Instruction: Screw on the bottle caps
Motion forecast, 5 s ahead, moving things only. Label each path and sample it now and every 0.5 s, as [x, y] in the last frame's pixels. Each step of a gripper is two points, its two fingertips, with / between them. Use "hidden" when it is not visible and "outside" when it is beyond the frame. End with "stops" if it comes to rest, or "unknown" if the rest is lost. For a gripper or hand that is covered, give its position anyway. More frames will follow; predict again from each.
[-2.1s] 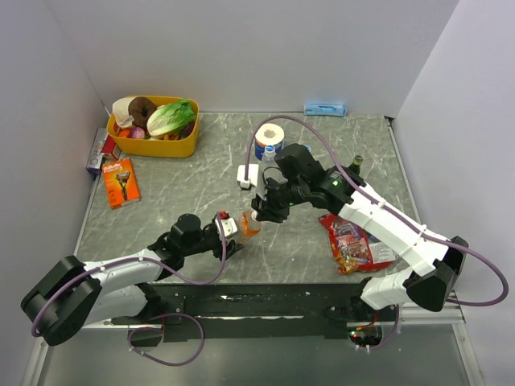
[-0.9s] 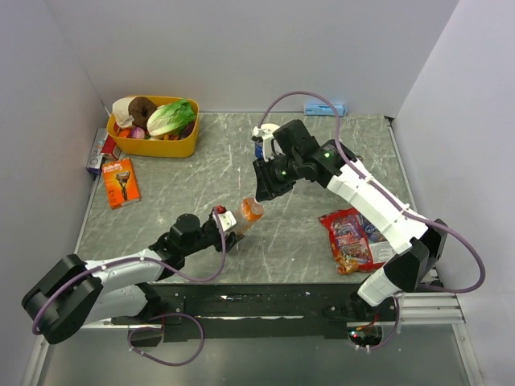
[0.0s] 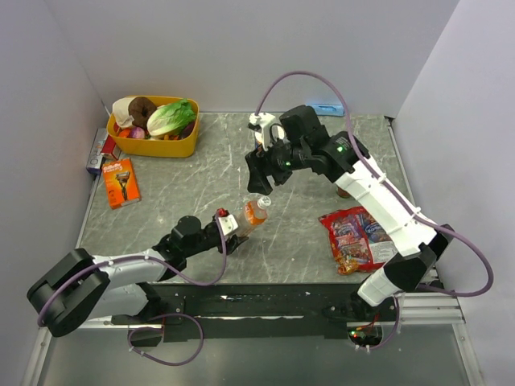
orange drink bottle: [251, 217] [252, 226] [250, 233] [250, 234] [250, 232] [248, 218] [251, 213] [252, 221] [251, 224] [246, 214] [246, 205]
white bottle cap: [265, 202] [268, 216] [267, 224] hidden hidden [263, 203] [268, 204] [270, 216] hidden [259, 198] [263, 195]
robot's left gripper: [241, 222]/[248, 237] [243, 227]/[247, 245] [243, 231]/[246, 249] [242, 232]/[246, 250] [242, 231]/[246, 249] [230, 215]/[239, 229] [232, 212]/[240, 224] [236, 225]/[239, 238] [240, 223]/[242, 237] [237, 219]/[241, 233] [228, 209]/[235, 220]
robot's right gripper: [249, 189]/[264, 174] [283, 225]/[276, 197] [278, 238]/[266, 219] [275, 235]/[265, 220] [273, 232]/[267, 223] [263, 209]/[265, 201] [256, 192]/[266, 185] [287, 237]/[279, 211] [273, 229]/[264, 211] [265, 218]/[261, 208] [261, 198]/[267, 196]

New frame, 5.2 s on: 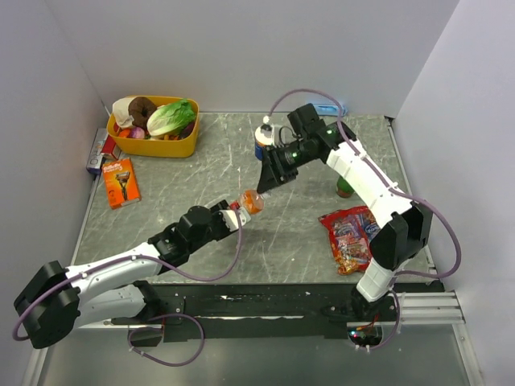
orange drink bottle: [247, 203] [252, 216] [249, 213] [246, 210] [247, 205] [253, 215] [254, 219] [252, 216] [252, 204] [260, 198] [275, 197]
white bottle cap: [265, 194] [270, 209] [266, 205] [261, 202] [265, 198] [274, 210] [272, 213] [270, 209] hidden hidden hidden
robot's left gripper: [229, 208]/[236, 219] [236, 218]/[240, 231] [239, 222]/[242, 235] [236, 213]/[240, 225] [225, 200]/[231, 211] [233, 213]/[237, 224] [237, 217]/[241, 230] [238, 217]/[242, 229] [236, 210]/[243, 220] [237, 200]/[252, 225] [218, 203]/[233, 228]
robot's right gripper: [258, 191]/[265, 189] [283, 229]/[276, 205] [273, 224]/[266, 208] [265, 212]/[262, 202] [268, 199]/[272, 198] [271, 191]/[274, 172] [278, 226]/[271, 203] [273, 217]/[270, 207] [263, 192]/[267, 188] [269, 178]/[273, 172] [284, 176]/[287, 168]

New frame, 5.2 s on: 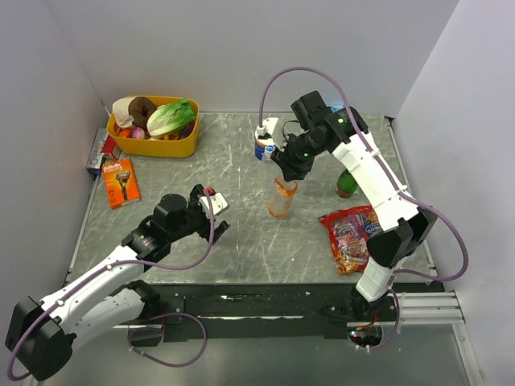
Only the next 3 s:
robot's left gripper: [214, 201]/[230, 225] [214, 202]/[229, 226] [214, 204]/[230, 227] [215, 205]/[230, 229] [215, 206]/[230, 230] [215, 205]/[230, 228] [197, 194]/[219, 206]
robot's right gripper: [286, 179]/[289, 172] [287, 183]/[290, 175] [286, 184]/[289, 177] [283, 185]/[289, 174] [282, 188]/[290, 173] [277, 179]/[288, 155] [306, 157]/[331, 138]

